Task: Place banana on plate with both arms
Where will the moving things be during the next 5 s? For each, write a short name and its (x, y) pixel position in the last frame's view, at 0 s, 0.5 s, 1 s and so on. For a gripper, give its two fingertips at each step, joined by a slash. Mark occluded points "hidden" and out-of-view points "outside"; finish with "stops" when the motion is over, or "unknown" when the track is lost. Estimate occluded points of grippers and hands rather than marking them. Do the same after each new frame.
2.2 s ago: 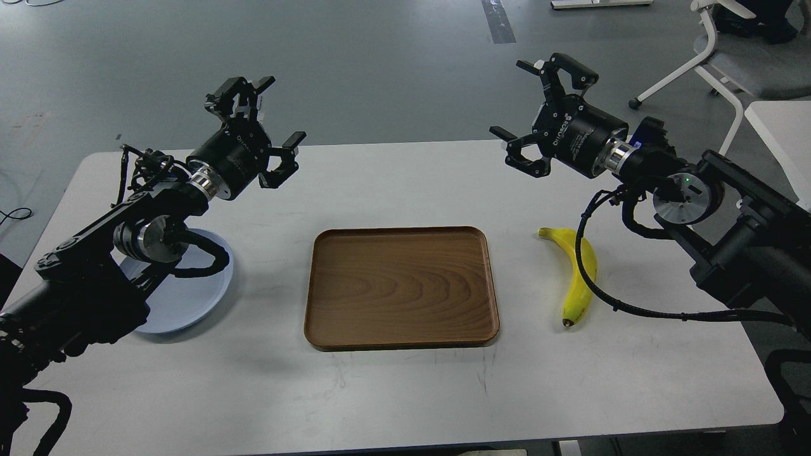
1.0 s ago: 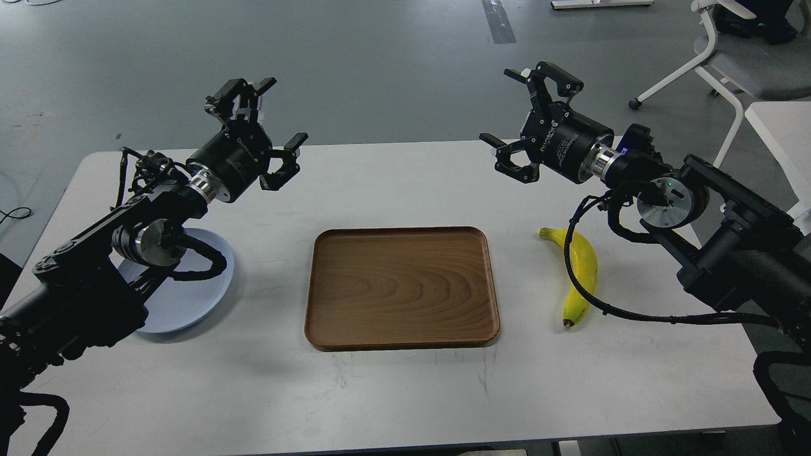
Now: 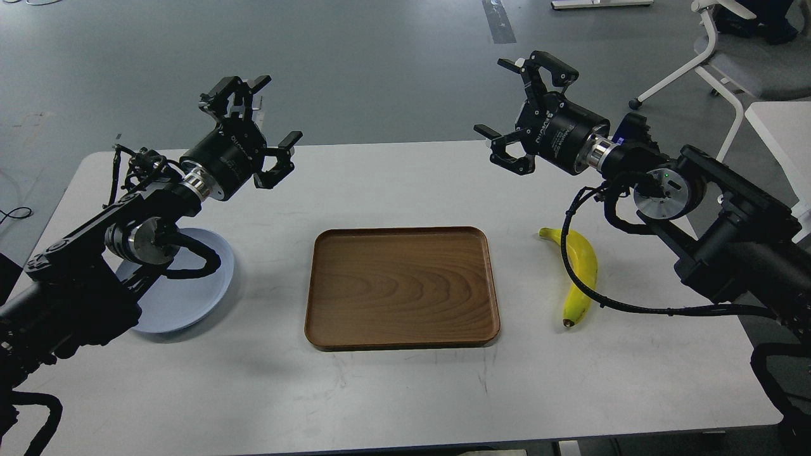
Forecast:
light blue plate: (174, 280) (174, 280) (174, 280) (174, 280) (174, 280) (174, 280) (174, 280) (174, 280) (166, 280) (173, 273) (245, 242)
robot's left gripper: (274, 67)/(305, 118) (274, 66)/(306, 117) (286, 55)/(312, 108) (341, 69)/(322, 95) (272, 177)/(236, 173) (188, 232)/(148, 231) (151, 239)/(108, 242) (139, 255)/(106, 258) (123, 265)/(123, 265) (119, 254)/(119, 254) (198, 209)/(198, 209)
robot's right gripper: (514, 58)/(488, 119) (511, 48)/(485, 110) (511, 52)/(486, 114) (518, 52)/(492, 113) (544, 50)/(518, 111) (553, 56)/(526, 116) (558, 61)/(532, 120) (559, 61)/(532, 120) (559, 64)/(533, 123) stops

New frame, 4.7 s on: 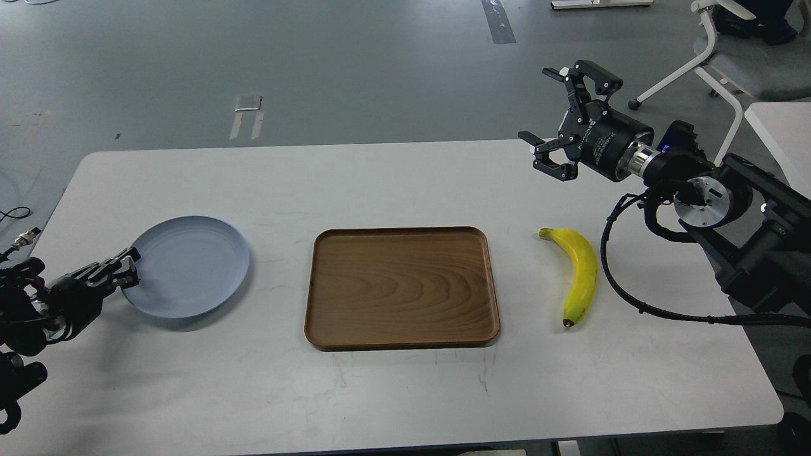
light blue plate: (186, 267) (301, 217) (389, 262) (409, 277) stops
yellow banana: (577, 272) (577, 272) (577, 272) (577, 272) (577, 272) (577, 272) (577, 272) (577, 272) (577, 272) (535, 266) (475, 252)
robot's left gripper: (146, 238)/(146, 238) (260, 180)/(260, 180) (366, 214)/(366, 214) (387, 228)/(387, 228) (402, 235)/(368, 220) (375, 53)/(360, 91) (336, 28)/(341, 79) (339, 24)/(346, 75) (345, 26)/(350, 77) stops
robot's right gripper: (559, 68)/(534, 126) (564, 66)/(538, 125) (568, 63)/(541, 122) (580, 57)/(552, 117) (583, 53)/(555, 114) (616, 114)/(637, 155) (625, 229)/(669, 238) (598, 234)/(639, 243) (586, 256)/(612, 259) (584, 267)/(586, 268) (509, 222)/(511, 221)

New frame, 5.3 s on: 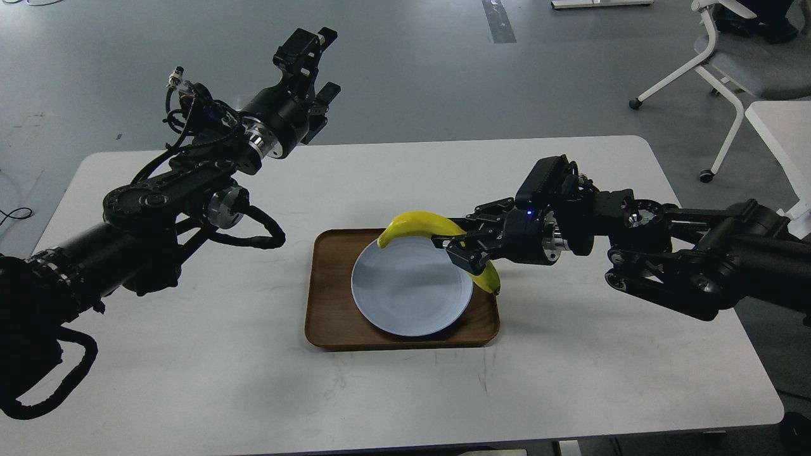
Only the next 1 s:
yellow banana: (442, 244) (430, 253) (419, 263)
robot's left gripper: (340, 21)/(346, 71) (332, 18)/(339, 69) (321, 9)/(329, 61)
robot's right gripper: (450, 234)/(452, 232) (431, 255)/(435, 249) (415, 264)/(440, 228)

